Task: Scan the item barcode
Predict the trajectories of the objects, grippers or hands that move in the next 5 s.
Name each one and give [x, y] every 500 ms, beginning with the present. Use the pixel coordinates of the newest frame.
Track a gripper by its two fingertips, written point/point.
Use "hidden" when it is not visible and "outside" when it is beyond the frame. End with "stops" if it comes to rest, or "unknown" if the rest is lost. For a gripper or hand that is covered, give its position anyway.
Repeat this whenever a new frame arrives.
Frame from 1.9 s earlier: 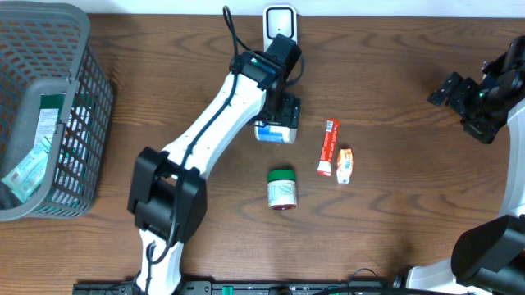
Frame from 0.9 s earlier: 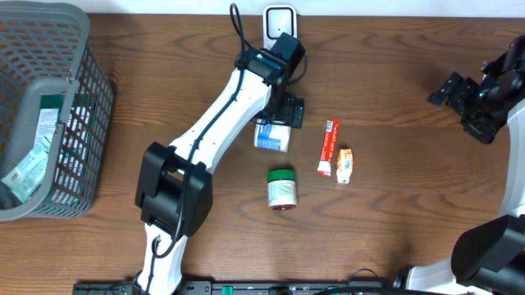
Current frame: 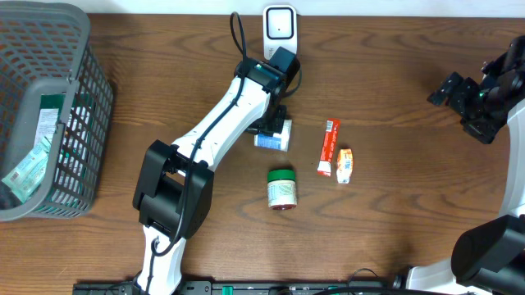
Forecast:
robot's left gripper: [254, 129]/[262, 131] [245, 149]/[246, 149] [250, 145]/[251, 146] [149, 68]/[158, 64] [2, 105]/[14, 82] [15, 166]/[18, 145] [30, 180]/[32, 161] [36, 184]/[35, 165] [47, 181]/[42, 161] [48, 180]/[44, 161] [50, 173]/[49, 172]

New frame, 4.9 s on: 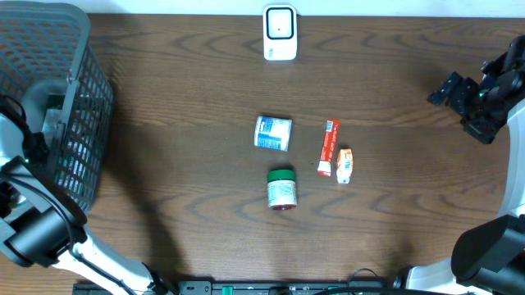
small mint wipes packet: hidden hidden [36, 170] hidden hidden hidden [41, 153] [40, 155] [39, 158] hidden hidden
robot's left gripper: [49, 174]/[49, 172] outside [2, 152]/outside [50, 179]/[49, 153] [53, 172]/[53, 162] [50, 167]/[50, 166] [34, 156]/[34, 155] [31, 153]/[31, 151] [35, 172]/[38, 143] [48, 180]/[56, 148] [48, 168]/[52, 157]

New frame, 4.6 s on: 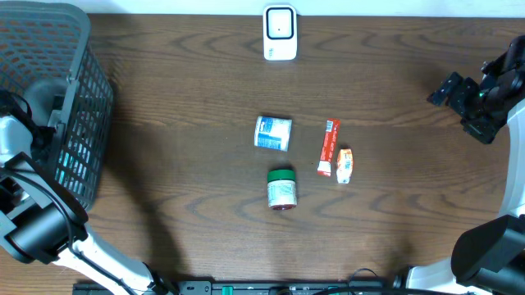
small mint wipes packet: hidden hidden [2, 110] [79, 107] [171, 131] [209, 164] [211, 166] stops
robot's left gripper: [48, 180]/[57, 149] [46, 162]/[48, 154] outside [74, 111]/[80, 100] [180, 139]/[188, 134] [191, 157]/[217, 149] [194, 148]/[196, 147] [195, 167]/[197, 167] [183, 172]/[184, 172] [211, 152]/[212, 152] [219, 170]/[220, 169]

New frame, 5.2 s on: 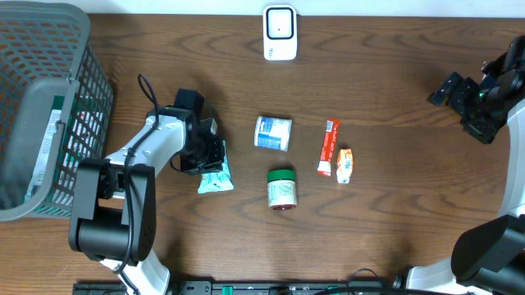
robot's left gripper: [219, 170]/[220, 170] [209, 149]/[210, 148] [204, 162]/[205, 161] [205, 168]/[206, 168] [201, 135]/[203, 134] [125, 69]/[133, 65] outside/[11, 53] outside/[23, 77] [12, 117]/[57, 105] [19, 128]/[60, 117] [43, 145]/[80, 137]

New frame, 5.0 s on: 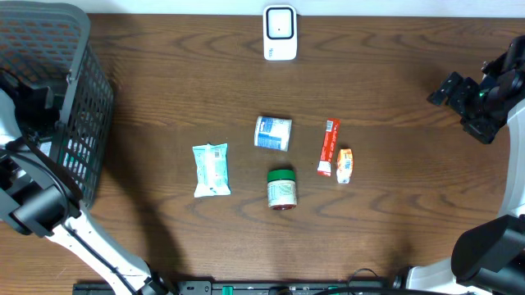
large green 3M packet: [65, 149] [65, 147] [41, 121] [18, 94] [3, 81] [13, 88] [105, 83] [150, 92] [167, 120] [171, 123] [167, 148]
robot's left gripper: [43, 145]/[80, 137] [49, 148]/[85, 142] [70, 144]/[72, 144] [43, 112]/[45, 112] outside outside [82, 65]/[84, 64] [148, 75]/[150, 74] [166, 108]/[168, 108] [168, 112]/[169, 111] [163, 140]/[165, 139]

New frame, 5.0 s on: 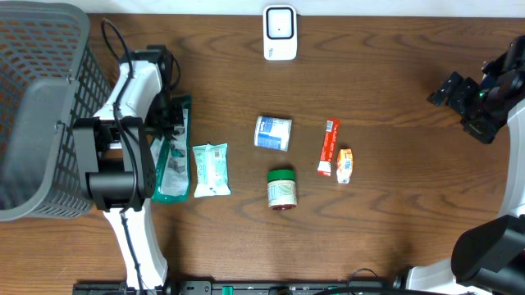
small mint wipes packet: [212, 170] [224, 169] [236, 169] [244, 169] stops
large green 3M packet: [167, 148] [181, 151] [194, 154] [200, 151] stops
robot's left gripper: [163, 140]/[165, 139] [173, 150]/[174, 150] [195, 146]/[197, 145] [196, 131]/[202, 130] [177, 134]/[200, 131] [188, 147]/[189, 147] [174, 107]/[187, 104] [127, 91]/[163, 78] [110, 106]/[148, 89] stops

